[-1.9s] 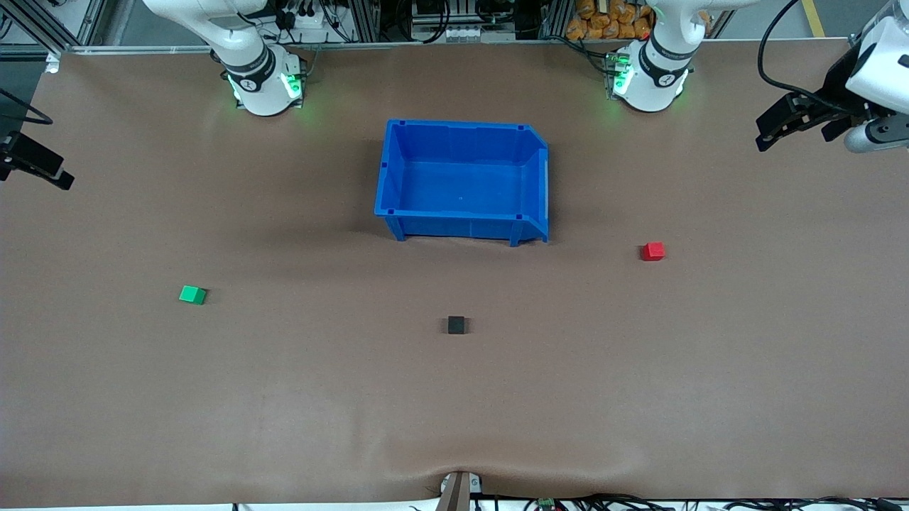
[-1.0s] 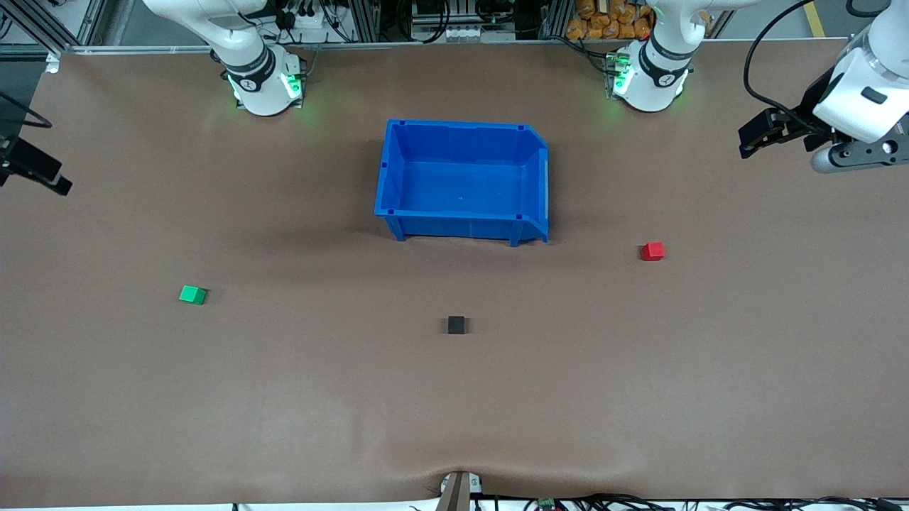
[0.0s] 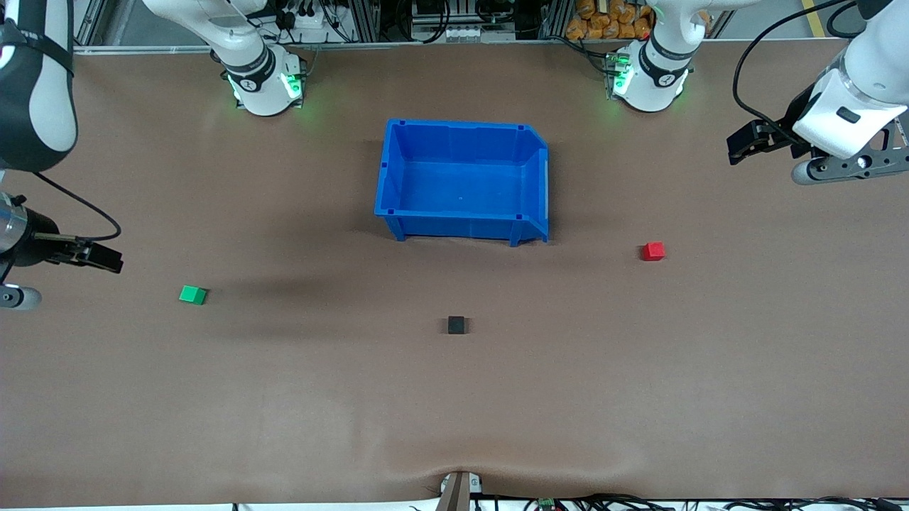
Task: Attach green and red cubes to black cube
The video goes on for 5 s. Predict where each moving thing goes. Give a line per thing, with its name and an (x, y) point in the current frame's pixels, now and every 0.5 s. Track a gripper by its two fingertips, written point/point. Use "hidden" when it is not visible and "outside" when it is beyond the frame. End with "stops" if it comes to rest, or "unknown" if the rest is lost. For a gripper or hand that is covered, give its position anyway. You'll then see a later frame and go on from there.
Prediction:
green cube: (193, 295) (193, 295) (193, 295) (193, 295) (193, 295) (193, 295) (198, 297) (235, 298) (298, 297) (375, 311) (416, 321)
robot's left gripper: (734, 164)/(792, 157) (720, 178)/(775, 172) (713, 195)/(763, 188) (690, 216)/(735, 211) (677, 241)/(719, 235) (665, 254)/(704, 249) (654, 253)/(691, 245) (651, 253)/(687, 244) (641, 259)/(675, 251) (642, 257)/(667, 251) (646, 257)/(660, 253)
robot's right gripper: (61, 259)/(117, 267) (65, 254)/(119, 263) (110, 253)/(159, 260) (139, 277)/(180, 285) (170, 293)/(206, 303) (178, 290)/(206, 298) (185, 293)/(199, 297) (212, 291)/(223, 301) (291, 287)/(300, 301) (377, 304)/(380, 321) (419, 311)/(417, 327)

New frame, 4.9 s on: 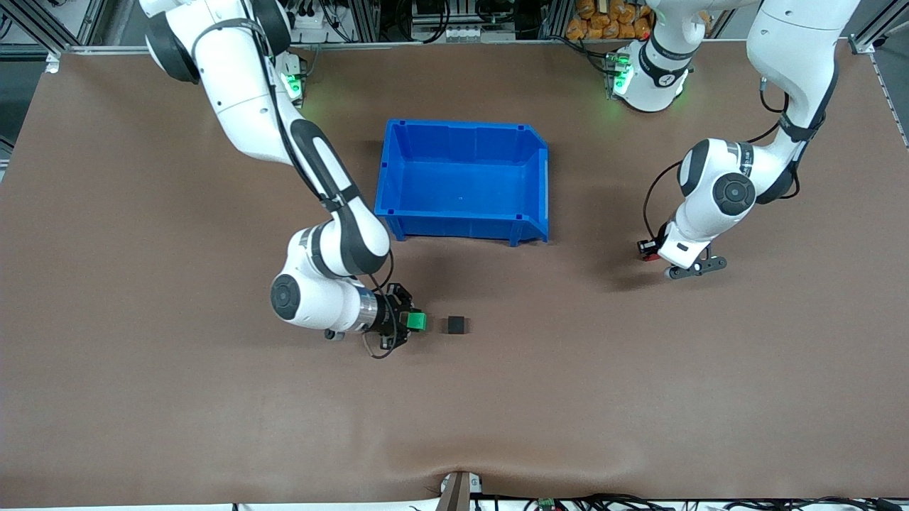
green cube: (415, 321) (428, 324) (432, 323) (437, 322) stops
red cube: (652, 251) (648, 254) (645, 255) (642, 255) (635, 255) (612, 253) (580, 245) (541, 265) (517, 300) (487, 323) (488, 332)
robot's left gripper: (646, 257)/(660, 253) (641, 259)/(655, 255) (638, 262)/(651, 256) (632, 258)/(646, 251) (631, 261)/(645, 253) (605, 258)/(620, 249) (579, 249)/(593, 241) (534, 272)/(547, 261) (510, 307)/(519, 293) (488, 326)/(493, 311) (489, 336)/(492, 321)
robot's right gripper: (418, 312)/(416, 328) (429, 315)/(427, 330) (441, 311)/(438, 327) (446, 304)/(442, 329) (445, 298)/(439, 336) (400, 299)/(400, 339) (318, 316)/(337, 351) (198, 334)/(226, 360) (110, 305)/(151, 321) (55, 244)/(101, 247) (65, 206)/(117, 205)

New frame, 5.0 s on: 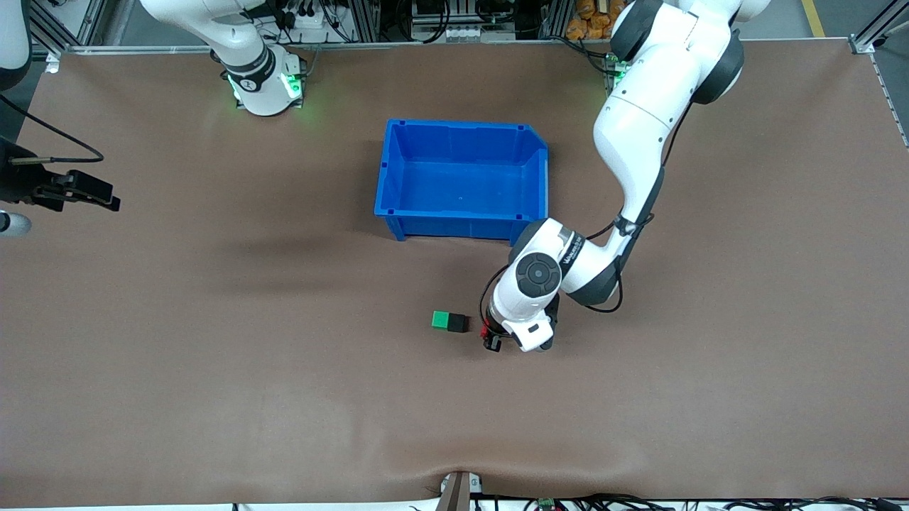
red cube: (489, 332) (484, 332) (479, 331) (473, 328) (469, 325) stops
robot's left gripper: (489, 336)/(492, 321) (483, 339)/(484, 323) (481, 340)/(481, 324) (473, 335)/(474, 320) (468, 330)/(469, 314) (468, 327)/(467, 311) (467, 330)/(467, 299) (472, 326)/(488, 287) (552, 278)/(593, 245) (671, 245)/(725, 218) (738, 225)/(799, 206)
robot's right gripper: (65, 206)/(116, 206) (44, 211)/(100, 210) (6, 202)/(65, 202) (30, 194)/(88, 192) (13, 188)/(71, 188) stops

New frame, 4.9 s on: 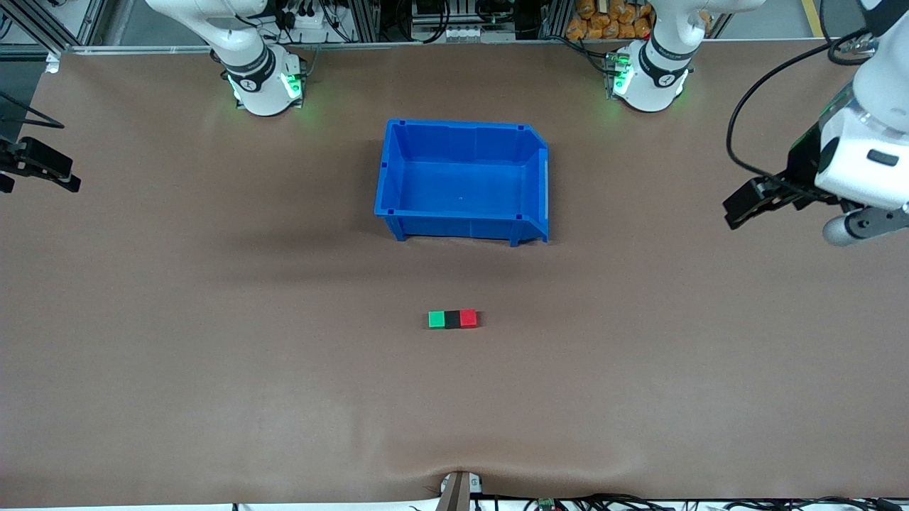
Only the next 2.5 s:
robot's left gripper: (734, 229)/(794, 209) (783, 170)/(842, 156) (796, 144)/(856, 130) (790, 139)/(850, 126) (791, 132)/(854, 120) (788, 130)/(851, 118)

